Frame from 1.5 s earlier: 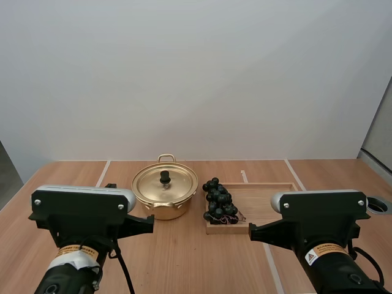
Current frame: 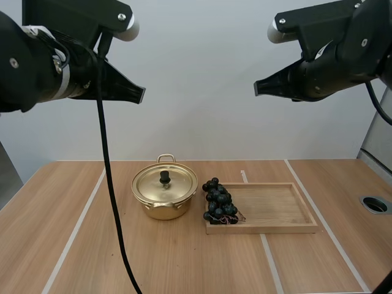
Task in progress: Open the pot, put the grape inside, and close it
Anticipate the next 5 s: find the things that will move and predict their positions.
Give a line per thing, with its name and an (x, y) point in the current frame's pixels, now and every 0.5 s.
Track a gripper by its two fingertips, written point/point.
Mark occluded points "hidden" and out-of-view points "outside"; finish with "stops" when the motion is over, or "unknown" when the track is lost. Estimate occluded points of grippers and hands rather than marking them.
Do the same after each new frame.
gold pot lid with black knob: (165, 183) (165, 183) (165, 183) (165, 183) (165, 183) (165, 183) (165, 183) (165, 183) (164, 183) (162, 141) (157, 75)
left gripper: (100, 78)/(105, 80) (122, 99)/(131, 102) (143, 119)/(156, 124) (160, 137)/(176, 145) (157, 151)/(176, 158) (155, 165)/(175, 170) (156, 174)/(173, 179) (162, 179)/(168, 180) (162, 179)/(168, 180) (160, 135)/(167, 136) (152, 71)/(160, 73)
right gripper: (293, 98)/(299, 98) (278, 107)/(286, 107) (263, 116)/(273, 115) (251, 123)/(263, 122) (250, 123)/(262, 122) (249, 123)/(261, 122) (248, 123)/(260, 122) (246, 123)/(258, 122) (246, 125)/(258, 124) (241, 130)/(257, 129) (224, 158)/(254, 154)

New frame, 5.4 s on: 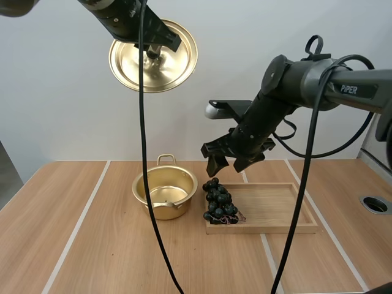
gold pot lid with black knob: (153, 56) (153, 56) (157, 50) (158, 50) (157, 50) (157, 48) (153, 32) (143, 3) (136, 0) hidden hidden
bunch of dark grapes: (220, 203) (220, 203) (220, 203) (219, 204) (220, 203) (223, 197) (228, 181) (221, 149) (200, 148) (167, 173) (164, 170)
left gripper: (149, 53)/(157, 55) (149, 53)/(157, 55) (153, 48)/(162, 50) (154, 48)/(162, 50) (153, 48)/(162, 50) (153, 45)/(161, 47) (148, 29)/(157, 31) (138, 0)/(149, 1) outside outside outside
right gripper: (209, 176)/(237, 171) (213, 202)/(241, 199) (207, 211)/(231, 208) (204, 214)/(227, 210) (206, 212)/(225, 208) (213, 196)/(227, 194) (217, 179)/(231, 177) (209, 143)/(224, 142) (190, 142)/(204, 140) (156, 167)/(170, 165) (154, 165)/(167, 164)

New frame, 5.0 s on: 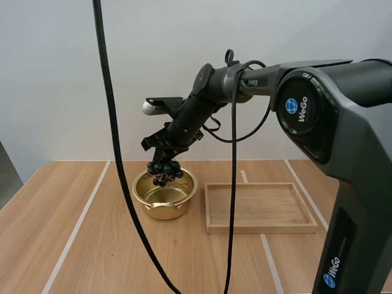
bunch of dark grapes: (164, 170) (165, 179) (166, 186) (168, 190) (168, 190) (168, 190) (168, 190) (170, 190) stops
right gripper: (154, 165)/(167, 164) (156, 176)/(169, 174) (156, 183)/(170, 181) (159, 188)/(172, 186) (159, 188)/(172, 186) (159, 188)/(172, 186) (156, 188)/(174, 185) (152, 185)/(173, 182) (164, 171)/(188, 168) (202, 143)/(228, 138) (240, 114)/(269, 109)

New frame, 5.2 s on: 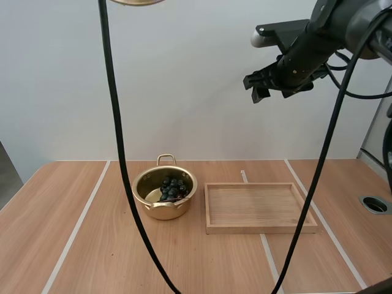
gold pot lid with black knob: (135, 0) (144, 47) (153, 95) (160, 137) (162, 160) (162, 168) (163, 175) (164, 179) (164, 182) stops
left gripper: outside outside outside (156, 133)/(163, 135) (158, 157)/(165, 158) (159, 164)/(166, 166) (160, 171)/(167, 173) (161, 175)/(168, 176) (162, 178)/(169, 179) (162, 179)/(170, 181) (158, 173)/(175, 177)
right gripper: (255, 103)/(285, 97) (259, 96)/(283, 91) (262, 89)/(282, 85) (264, 85)/(280, 81) (262, 84)/(278, 81) (261, 84)/(277, 80) stops

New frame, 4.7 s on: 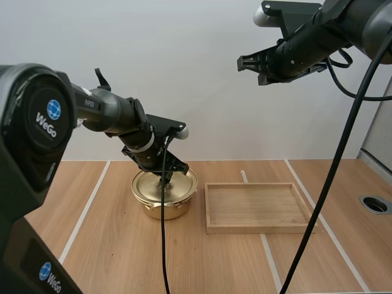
left gripper: (162, 179)/(170, 181) (156, 169)/(178, 174) (146, 113)/(165, 118) (135, 67)/(150, 72) (124, 36)/(133, 38) (110, 44)/(116, 45) (100, 95)/(107, 96) (97, 143)/(104, 144) (99, 176)/(105, 177) (104, 185)/(109, 185) (109, 194)/(114, 194)
right gripper: (259, 85)/(274, 81) (259, 85)/(274, 81) (259, 85)/(274, 81) (254, 82)/(269, 80) (247, 75)/(258, 74) (262, 95)/(269, 95) (280, 121)/(286, 121) (291, 142)/(297, 142) (300, 162)/(306, 162) (301, 164)/(307, 164) (302, 167)/(308, 166)

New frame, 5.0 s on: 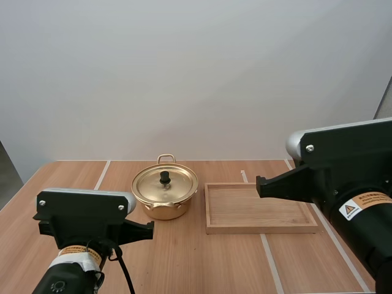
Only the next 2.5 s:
left gripper: (109, 194)/(114, 194) (109, 197)/(114, 197) (116, 209)/(121, 211) (115, 209)/(120, 211) (112, 209)/(117, 209) (112, 209)/(117, 209)
right gripper: (302, 167)/(308, 166) (292, 183)/(297, 182) (284, 202)/(288, 201) (279, 214)/(284, 213) stops

